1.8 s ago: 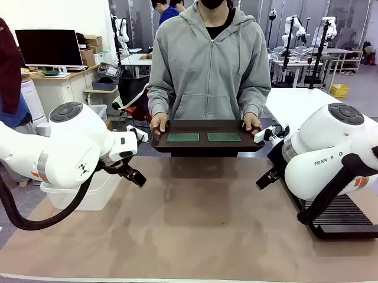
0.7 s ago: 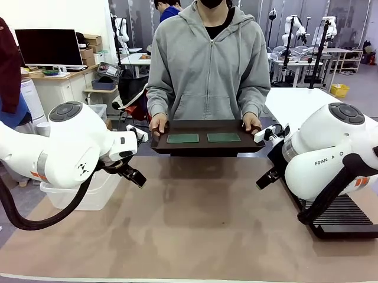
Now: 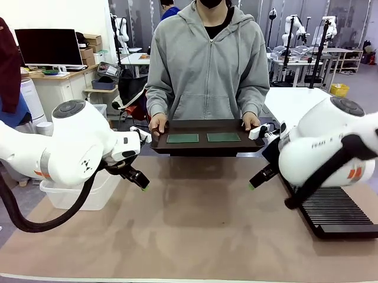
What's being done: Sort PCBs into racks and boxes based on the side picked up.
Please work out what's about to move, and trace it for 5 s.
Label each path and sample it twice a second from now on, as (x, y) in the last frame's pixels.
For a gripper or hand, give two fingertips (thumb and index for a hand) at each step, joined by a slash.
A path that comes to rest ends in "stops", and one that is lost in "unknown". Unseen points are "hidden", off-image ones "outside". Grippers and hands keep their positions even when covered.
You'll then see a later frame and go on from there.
robot's left gripper: (146, 189)/(128, 177) (136, 166)/(127, 156) (102, 127)/(100, 116) (101, 123)/(98, 112) (97, 106)/(93, 94) (93, 91)/(87, 79) (92, 87)/(86, 74) (93, 86)/(87, 74) (92, 85)/(86, 73) (82, 76)/(76, 65) (79, 74)/(73, 63)
robot's right gripper: (269, 175)/(251, 187) (289, 153)/(276, 161) (335, 107)/(328, 112) (341, 100)/(334, 106) (357, 76)/(352, 83) (362, 56)/(358, 63) (374, 46)/(368, 53) outside stops

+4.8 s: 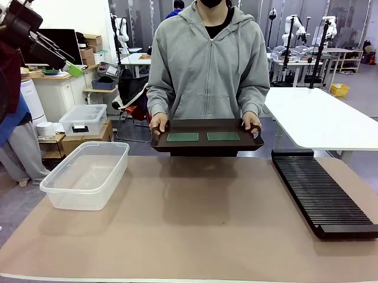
green circuit board: (223, 136) (223, 133) (223, 131) (224, 130) (225, 130) (228, 120) (241, 66) (266, 108) (261, 109) (266, 104) (269, 104)
green circuit board: (182, 137) (182, 135) (182, 132) (184, 132) (184, 133) (183, 133) (177, 133) (160, 135) (152, 137) (165, 135) (172, 133)
dark brown tray: (207, 135) (207, 133) (207, 130) (209, 130) (209, 131) (208, 131) (201, 131) (183, 133) (175, 134) (189, 133) (197, 132)
hand on the left: (162, 131)/(158, 134) (162, 129)/(158, 132) (162, 127)/(158, 130) (164, 127)/(159, 130) (164, 128)/(159, 131) (163, 128)/(158, 131) (157, 128)/(153, 131) (142, 128)/(138, 131) (136, 131)/(131, 134) (146, 128)/(142, 131) (153, 127)/(149, 130)
hand on the right: (247, 129)/(252, 132) (235, 127)/(240, 132) (223, 125)/(228, 133) (218, 125)/(221, 132) (220, 126)/(222, 132) (226, 117)/(227, 123) (246, 70)/(243, 75) (268, 103)/(271, 107) (260, 104)/(265, 108) (264, 99)/(268, 103) (268, 99)/(272, 103)
robot's right gripper: outside outside outside outside outside outside outside outside outside outside (374, 51)/(370, 46)

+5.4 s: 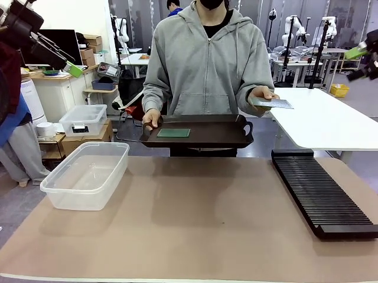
dark brown tray: (198, 131) (199, 132) (200, 133) (199, 134) (199, 135) (198, 136) (198, 136) (197, 136) (196, 137) stops
hand on the right: (269, 98)/(273, 103) (270, 99)/(274, 103) (271, 100)/(275, 104) (271, 102)/(275, 105) (271, 103)/(275, 106) (272, 103)/(276, 106) (272, 102)/(275, 106) (273, 101)/(274, 105) (274, 97)/(273, 103) (274, 98)/(273, 103) (275, 94)/(274, 105)
robot's right gripper: (348, 78)/(346, 58) (322, 108)/(320, 83) (320, 111)/(317, 86) (305, 118)/(305, 92) (293, 110)/(296, 83) (286, 114)/(291, 88) (278, 106)/(280, 97) (278, 107)/(280, 98) (280, 104)/(280, 103) stops

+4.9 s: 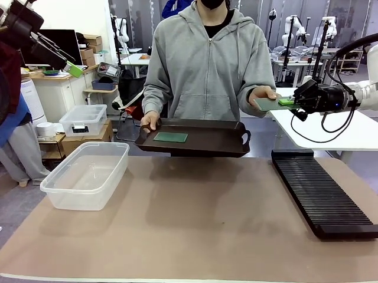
green circuit board: (277, 104) (277, 104) (280, 100) (284, 97) (295, 100) (319, 114) (333, 122) (333, 121) (330, 138) (326, 148) (321, 150)
dark brown tray: (194, 137) (188, 137) (191, 136) (193, 134) (196, 134) (198, 135) (200, 136) stops
hand on the right: (274, 98)/(273, 103) (281, 78)/(277, 113) (265, 96)/(265, 121) (249, 115)/(252, 129) (241, 127)/(246, 134) (244, 128)/(248, 135) (247, 129)/(249, 136) stops
robot's right gripper: (280, 104)/(281, 103) (280, 104)/(281, 103) (284, 100)/(284, 100) (285, 99)/(285, 98) (301, 96)/(301, 96) (331, 114)/(331, 114) (336, 122)/(336, 122) (336, 123)/(336, 123) (339, 141)/(339, 141) (327, 151)/(327, 151) (324, 151)/(324, 152)

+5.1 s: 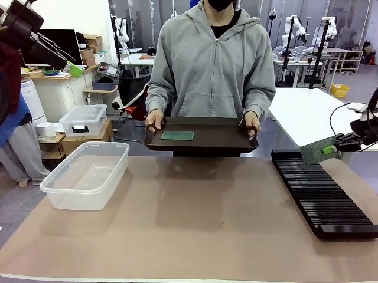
green circuit board: (320, 150) (316, 153) (312, 156) (307, 156) (306, 158) (305, 159) (304, 160) (303, 161) (303, 162) (304, 163) (306, 166)
robot's right gripper: (323, 152)/(323, 152) (319, 154)/(319, 155) (315, 157)/(315, 157) (309, 157)/(310, 157) (308, 160)/(308, 160) (308, 160)/(308, 160) (308, 160)/(308, 161) (304, 162)/(304, 162) (305, 163)/(306, 163) (307, 165)/(308, 166) (307, 166)/(309, 167)

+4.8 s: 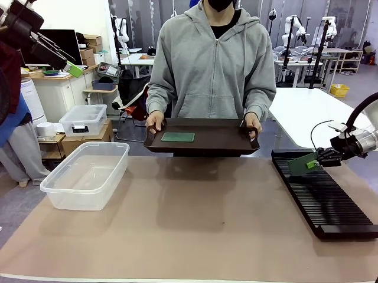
robot's right gripper: (307, 166)/(308, 166) (308, 168)/(313, 172) (308, 166)/(319, 173) (312, 155)/(324, 163) (314, 151)/(327, 160) (313, 152)/(327, 161) (313, 152)/(327, 161) (314, 143)/(327, 152) (319, 108)/(327, 114) (337, 92)/(338, 98) (359, 86)/(363, 93)

